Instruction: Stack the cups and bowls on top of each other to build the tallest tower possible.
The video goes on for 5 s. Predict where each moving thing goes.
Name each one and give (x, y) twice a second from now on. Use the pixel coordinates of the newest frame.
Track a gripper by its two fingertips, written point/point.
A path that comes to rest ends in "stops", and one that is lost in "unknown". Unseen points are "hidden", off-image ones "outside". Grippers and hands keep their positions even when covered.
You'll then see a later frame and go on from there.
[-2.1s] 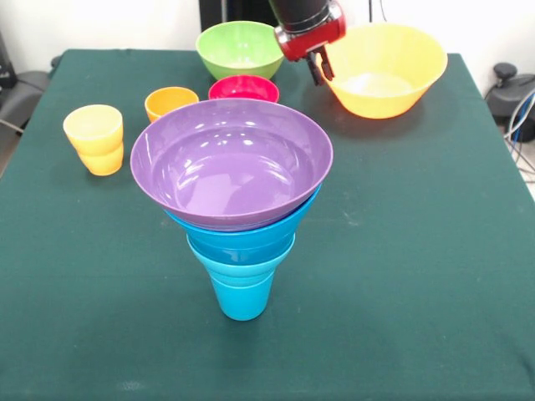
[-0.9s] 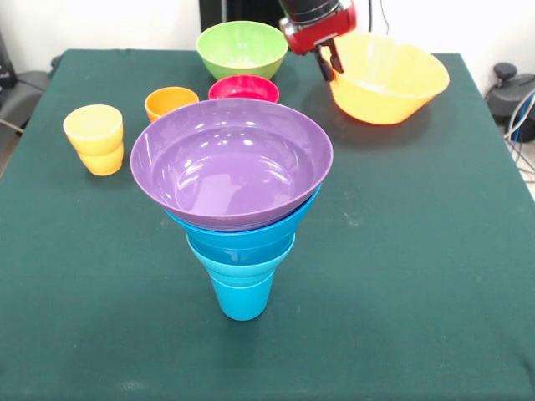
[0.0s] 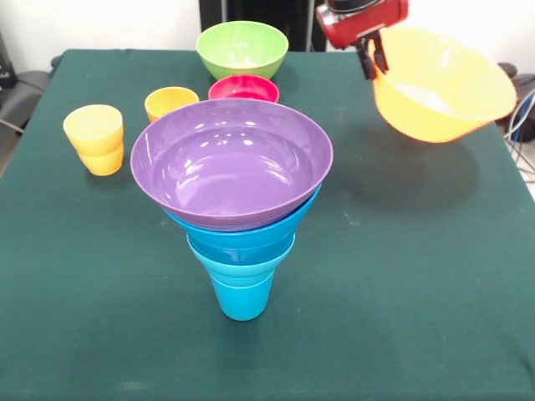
large yellow-orange bowl: (440, 84) (468, 72) (483, 58) (493, 47) (498, 42) (497, 41) (485, 47) (463, 50) (423, 71) (375, 74) (339, 67)
gripper: (387, 73)/(387, 73) (405, 64)/(405, 64) (402, 43)/(402, 43) (395, 40)/(395, 40) (390, 42)/(390, 42) (379, 46)/(379, 46) (362, 53)/(362, 53) (337, 50)/(337, 50) (297, 64)/(297, 64) (237, 64)/(237, 64) (198, 56)/(198, 56)

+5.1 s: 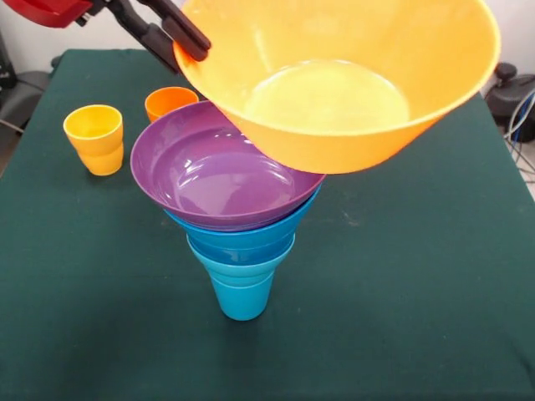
large yellow-orange bowl: (336, 66) (307, 58) (266, 63) (226, 85) (219, 84) (216, 84) (202, 80) (197, 80) (200, 80) (206, 87) (217, 98)
gripper: (197, 56)/(197, 56) (174, 52)/(174, 52) (139, 58)/(139, 58) (100, 80)/(100, 80) (97, 87)/(97, 87) (97, 87)/(97, 87) (79, 84)/(79, 84) (79, 84)/(79, 84) (81, 85)/(81, 85) (84, 94)/(84, 94) (104, 113)/(104, 113)

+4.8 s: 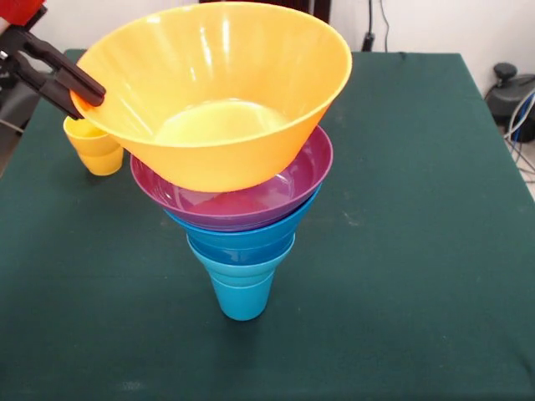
large yellow-orange bowl: (213, 94) (225, 108) (220, 100) (218, 98) (230, 95) (236, 94) (238, 93) stops
gripper: (93, 101)/(93, 101) (111, 119)/(111, 119) (111, 112)/(111, 112) (104, 105)/(104, 105) (120, 105)/(120, 105) (128, 105)/(128, 105) (131, 105)/(131, 105) stops

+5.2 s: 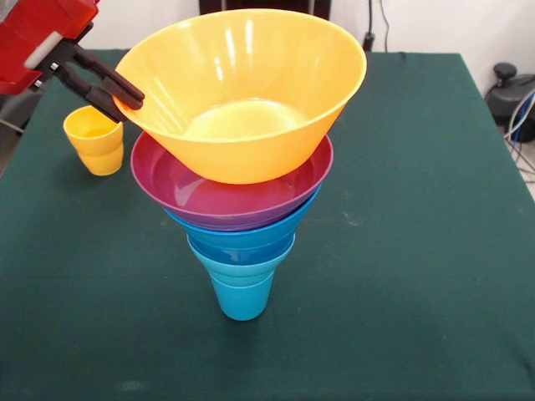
large yellow-orange bowl: (242, 94) (239, 95) (230, 98) (224, 100) (226, 101) (227, 101) (227, 101) (227, 101) (227, 101) stops
gripper: (134, 106)/(134, 106) (130, 108)/(130, 108) (120, 108)/(120, 108) (109, 108)/(109, 108) (114, 110)/(114, 110) (114, 110)/(114, 110) (115, 110)/(115, 110) (116, 110)/(116, 110) (116, 110)/(116, 110) stops

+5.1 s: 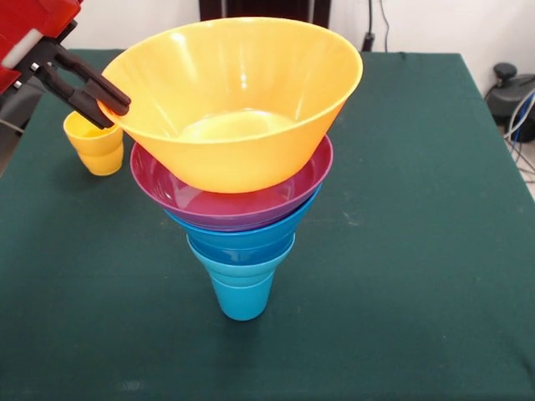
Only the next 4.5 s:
large yellow-orange bowl: (232, 103) (232, 120) (229, 119) (229, 119) (231, 118) (234, 118) (235, 118) (235, 118) (236, 121) (242, 127)
gripper: (120, 111)/(120, 111) (116, 125)/(116, 125) (117, 126)/(117, 126) (117, 127)/(117, 127) (122, 127)/(122, 127) (126, 127)/(126, 127) (127, 127)/(127, 127) (127, 127)/(127, 127) (128, 129)/(128, 129) (137, 137)/(137, 137)

